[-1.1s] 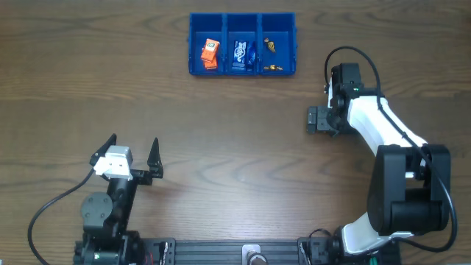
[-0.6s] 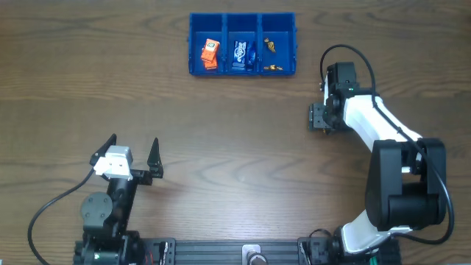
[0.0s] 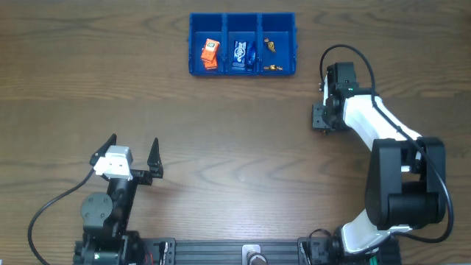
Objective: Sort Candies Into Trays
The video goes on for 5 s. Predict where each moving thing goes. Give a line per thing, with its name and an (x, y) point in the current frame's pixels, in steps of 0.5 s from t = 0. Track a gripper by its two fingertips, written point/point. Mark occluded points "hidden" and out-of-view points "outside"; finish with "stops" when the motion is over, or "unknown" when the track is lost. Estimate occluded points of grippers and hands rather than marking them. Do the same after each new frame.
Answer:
gold wrapped candy: (326, 126) (326, 126) hidden hidden hidden (274, 50) (273, 58) stops
robot's right gripper: (318, 120)/(332, 121) (319, 121)/(330, 122) (323, 121)/(326, 121) (313, 47)/(317, 47) (278, 39)/(282, 39) (260, 35)/(293, 34) (346, 18)/(394, 23) (351, 125)/(396, 129) (327, 137)/(367, 135) (320, 136)/(359, 132) (320, 136)/(359, 132)

